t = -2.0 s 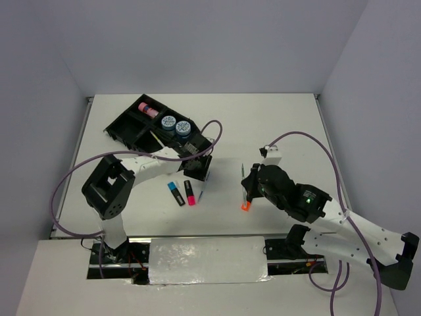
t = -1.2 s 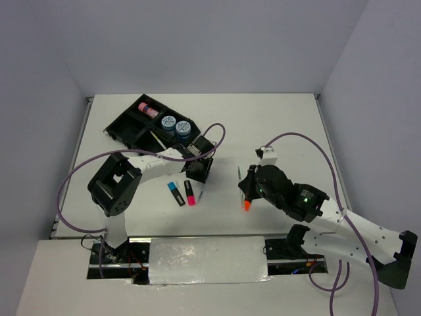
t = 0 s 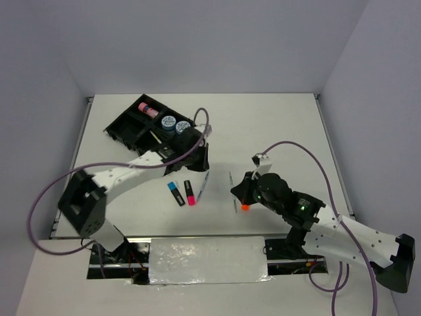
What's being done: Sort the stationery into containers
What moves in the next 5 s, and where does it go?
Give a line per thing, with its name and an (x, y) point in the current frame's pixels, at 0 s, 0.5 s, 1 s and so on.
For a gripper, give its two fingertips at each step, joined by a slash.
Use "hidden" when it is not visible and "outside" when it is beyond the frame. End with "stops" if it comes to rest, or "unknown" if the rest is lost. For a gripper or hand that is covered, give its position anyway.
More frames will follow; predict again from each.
green pen: (233, 192) (220, 191) (213, 189) (214, 187) (215, 186) (216, 179) (213, 173) (209, 170) (205, 174) (202, 178) (201, 178)
clear cap of green pen: hidden hidden (210, 154) (212, 157) (213, 160) (214, 160) (209, 153) (205, 150) (201, 155) (198, 158) (197, 157)
robot's left gripper: (206, 166)/(208, 167) (209, 154)/(210, 154) (208, 153)/(209, 153) (211, 157)/(212, 157) (212, 159)/(213, 159) (214, 160)/(215, 160) (209, 162)/(212, 163) (207, 160)/(211, 162) (208, 166)/(209, 167) (203, 161)/(207, 173) (195, 148)/(202, 158)
robot's right gripper: (233, 189)/(233, 189) (211, 193)/(211, 193) (213, 186)/(213, 186) (214, 185)/(214, 185) (214, 183)/(214, 183) (216, 176)/(216, 176) (212, 166)/(212, 166) (208, 168)/(208, 168) (196, 178)/(208, 167) (191, 182)/(192, 181) (193, 181)/(194, 180)

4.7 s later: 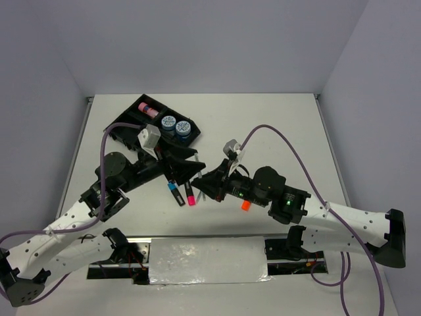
green pen: (201, 178) (201, 178) (198, 171) (188, 170) (192, 168) (194, 165) (178, 166) (164, 148) (161, 145) (158, 152) (157, 152)
clear cap of green pen: (197, 157) (197, 157) (195, 151) (190, 151) (194, 151) (195, 148) (176, 147) hidden hidden hidden hidden
robot's left gripper: (197, 151)/(205, 163) (199, 152)/(202, 156) (198, 149)/(198, 149) (190, 152)/(193, 154) (192, 156)/(197, 160) (196, 155)/(197, 155) (174, 151)/(175, 151) (152, 127)/(152, 127) (151, 123)/(152, 122) (141, 131)/(156, 120) (134, 147)/(153, 140)
robot's right gripper: (192, 181)/(193, 180) (193, 181)/(194, 180) (190, 170)/(192, 168) (179, 175)/(180, 173) (182, 173)/(184, 171) (185, 173)/(188, 170) (194, 159)/(209, 144) (211, 166)/(227, 154) (214, 172)/(229, 159) (209, 173)/(225, 162) (208, 175)/(220, 176)

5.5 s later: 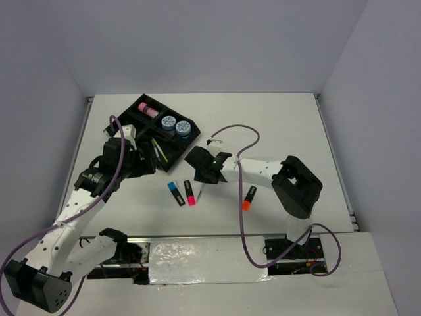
blue pen: (203, 186) (203, 187) (216, 188) (230, 184) (234, 186) (234, 187) (234, 187) (234, 187) (226, 187) (208, 192) (203, 193)
clear cap of blue pen: (178, 184) (178, 184) (178, 184) (178, 184) (178, 184) (178, 184) (178, 184) hidden hidden (199, 163) (199, 163)
robot's left gripper: (134, 166)/(155, 163) (133, 166)/(154, 163) (152, 173)/(170, 170) (171, 178)/(179, 176) (174, 178)/(179, 176) (174, 178)/(180, 176) (174, 181)/(179, 180) (175, 183)/(178, 182) (182, 178)/(183, 178) (198, 159)/(199, 159) (198, 162)/(198, 162)
robot's right gripper: (200, 177)/(209, 179) (202, 185)/(205, 185) (218, 187)/(219, 187) (231, 181)/(232, 181) (235, 183)/(236, 183) (234, 183)/(235, 183) (235, 185)/(236, 185) (235, 185)/(236, 185) (225, 186)/(226, 186) (206, 193)/(207, 193) (202, 192)/(202, 192)

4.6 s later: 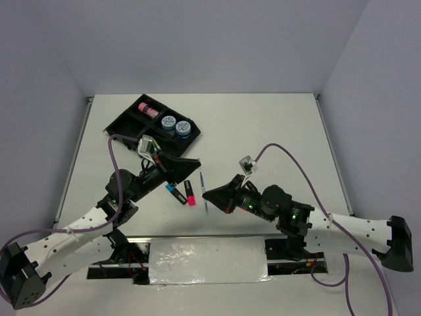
blue pen: (204, 194) (203, 192) (203, 191) (202, 188) (202, 186) (199, 181) (195, 177) (189, 177) stops
clear cap of blue pen: (199, 163) (199, 163) (198, 163) (198, 163) (197, 163) (194, 160) (190, 157) (184, 157) stops
robot's left gripper: (199, 161)/(199, 162) (198, 162)/(198, 162) (198, 161)/(198, 162) (197, 159)/(198, 160) (196, 161)/(197, 162) (195, 160)/(197, 164) (196, 165)/(197, 166) (193, 167)/(194, 168) (193, 166)/(194, 168) (186, 152)/(193, 163) (187, 148)/(191, 153)
robot's right gripper: (204, 193)/(204, 193) (202, 192)/(203, 192) (202, 192)/(202, 191) (201, 188)/(202, 188) (201, 184)/(201, 183) (195, 175)/(195, 174) (188, 179)/(194, 171) (181, 181)/(185, 174) (180, 182)/(182, 181) stops

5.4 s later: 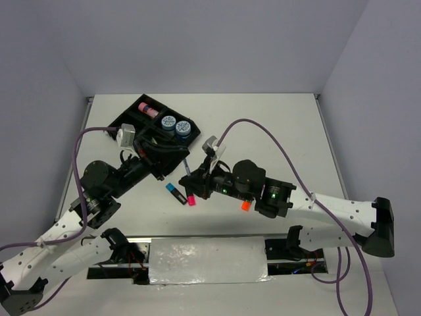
blue pen: (189, 174) (173, 162) (175, 161) (171, 158) (159, 149) (161, 146) stops
blue-capped highlighter: (177, 194) (177, 194) (177, 194) (177, 194) (177, 194) (177, 194) (177, 194) (177, 194) (177, 194) (173, 193) (165, 176)
clear cap of blue pen: (184, 154) (162, 144) (165, 143) (165, 140) hidden hidden (153, 136) stops
robot's left gripper: (188, 149)/(190, 151) (165, 139)/(166, 140) (181, 150)/(183, 152) (171, 145)/(173, 145) (152, 136)/(154, 135) (146, 137)/(159, 128) (149, 127)/(168, 116) (159, 194)/(178, 185) (166, 197)/(179, 190) (171, 197)/(177, 194) (159, 170)/(165, 166)
robot's right gripper: (179, 179)/(181, 177) (165, 171)/(166, 169) (167, 173)/(169, 171) (186, 166)/(203, 156) (226, 172)/(245, 165) (229, 182)/(247, 175) (233, 187)/(255, 186) (238, 187)/(260, 191) (238, 192)/(258, 195) (237, 190)/(257, 192) (237, 190)/(255, 191)

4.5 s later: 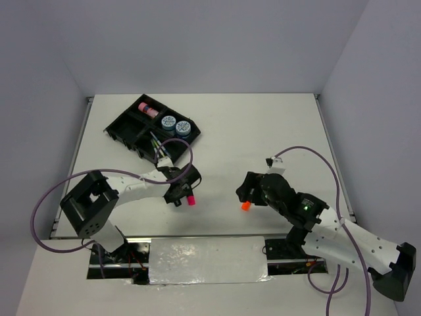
blue-capped highlighter: (174, 194) (165, 177) hidden (128, 135) stops
pink-capped highlighter: (189, 193) (189, 193) (189, 193) (189, 193) (189, 193) (189, 193) (190, 193) (176, 166) (133, 121) (134, 132) (135, 134)
robot's left gripper: (171, 197)/(178, 194) (161, 177)/(168, 173) (123, 116)/(129, 112) (114, 131)/(129, 118) (154, 150)/(174, 143) (178, 188)/(198, 187) (184, 192)/(197, 191) (173, 171)/(180, 169) (126, 119)/(132, 115) (120, 132)/(136, 121) (122, 130)/(143, 118)
robot's right gripper: (237, 190)/(257, 192) (237, 190)/(255, 191) (231, 191)/(250, 190) (229, 192)/(247, 190) (231, 189)/(250, 188) (241, 190)/(262, 191) (243, 191)/(264, 192) (243, 191)/(263, 192) (238, 193)/(260, 192) (236, 193)/(257, 193) (242, 195)/(259, 199)

